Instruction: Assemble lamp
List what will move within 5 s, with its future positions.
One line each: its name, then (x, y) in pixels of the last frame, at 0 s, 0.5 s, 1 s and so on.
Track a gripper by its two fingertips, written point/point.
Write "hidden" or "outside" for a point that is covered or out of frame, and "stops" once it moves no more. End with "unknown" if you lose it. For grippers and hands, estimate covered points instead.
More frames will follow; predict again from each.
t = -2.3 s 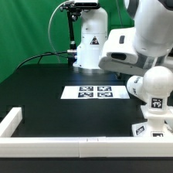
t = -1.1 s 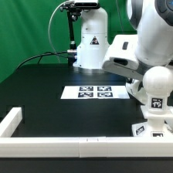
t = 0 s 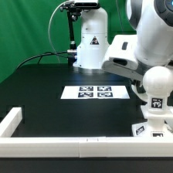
white lamp shade: (144, 87) (131, 74) (123, 69) (116, 69) (110, 66) (107, 66) (105, 67) (105, 71) (108, 77) (107, 81) (107, 86)
gripper: (136, 83)/(137, 84) (127, 74)/(129, 74) (116, 67)/(118, 67) (117, 69)/(117, 69) (111, 65)/(112, 65) (113, 66)/(114, 66) (117, 67)/(117, 68) (119, 71)/(119, 71) (128, 82)/(127, 82) (125, 84)/(125, 84) (126, 93)/(126, 92)

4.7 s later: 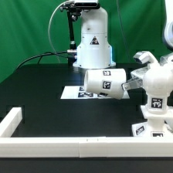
white lamp shade: (106, 83) (108, 88) (106, 92) (106, 92) (106, 92) (105, 91) stops
gripper: (124, 88)/(124, 87) (126, 93)/(126, 92) (127, 94)/(125, 91) (128, 95)/(124, 90) (141, 83)/(135, 80) (125, 52)/(122, 52) (106, 42)/(107, 43) (93, 33)/(103, 37) (67, 22)/(86, 24) (66, 23)/(86, 27) (66, 32)/(94, 33)

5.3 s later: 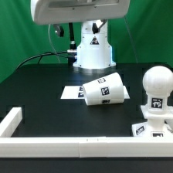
gripper: (63, 35)/(92, 32) (60, 43)/(87, 41) (51, 49)/(71, 44) (68, 64)/(84, 71) (68, 71)/(82, 79) (71, 79)/(81, 88) (77, 84)/(82, 94) (79, 87)/(82, 97) (82, 94)/(86, 105) (90, 97)/(94, 109) (91, 102)/(91, 104)

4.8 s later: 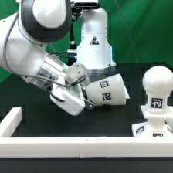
white lamp shade: (106, 91) (104, 87) (100, 66) (104, 62) (101, 39) (115, 35) (128, 41) (143, 52) (149, 67) (154, 75) (155, 77)
gripper: (90, 100)/(92, 106) (90, 103)/(91, 104) (84, 71)/(85, 71) (91, 64)/(91, 65) (82, 24)/(83, 24) (106, 19)/(108, 18) (125, 26)/(126, 26) (138, 37)/(139, 37) (142, 55)/(144, 56) (153, 66)/(155, 67) (145, 64)/(162, 70)

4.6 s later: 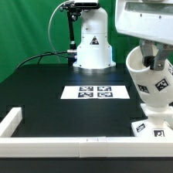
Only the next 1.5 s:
white lamp shade: (155, 76) (155, 78) (155, 79) (156, 80)
gripper: (152, 66)/(154, 67) (143, 63)/(165, 71) (140, 62)/(169, 72) (155, 41)/outside

